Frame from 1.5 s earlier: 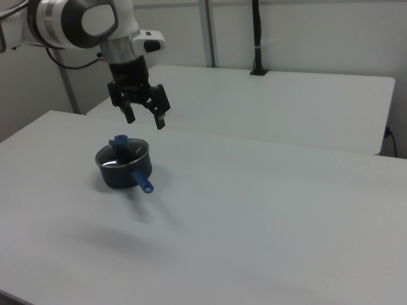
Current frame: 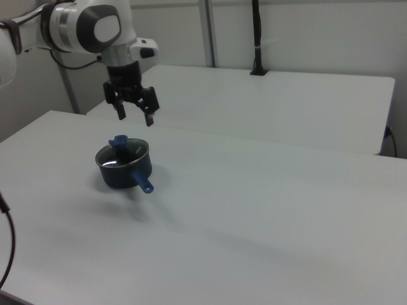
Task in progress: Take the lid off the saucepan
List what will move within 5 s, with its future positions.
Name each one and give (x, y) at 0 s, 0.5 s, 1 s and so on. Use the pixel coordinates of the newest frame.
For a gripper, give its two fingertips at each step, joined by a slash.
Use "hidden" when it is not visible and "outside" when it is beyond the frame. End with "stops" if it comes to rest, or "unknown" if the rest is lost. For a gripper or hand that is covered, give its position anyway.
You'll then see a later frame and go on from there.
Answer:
glass lid with blue knob: (122, 152) (122, 152) (122, 152) (122, 152) (124, 152) (151, 155) (177, 158) (198, 167) (207, 188) (213, 201) (213, 201)
gripper: (147, 124)/(122, 118) (128, 129)/(108, 123) (130, 138)/(110, 134) (128, 140)/(113, 139) (127, 141)/(114, 140) (128, 132)/(114, 130) (172, 138)/(158, 135) (213, 167)/(200, 162) (219, 188)/(205, 182) (225, 186)/(203, 177) (170, 136)/(147, 130)

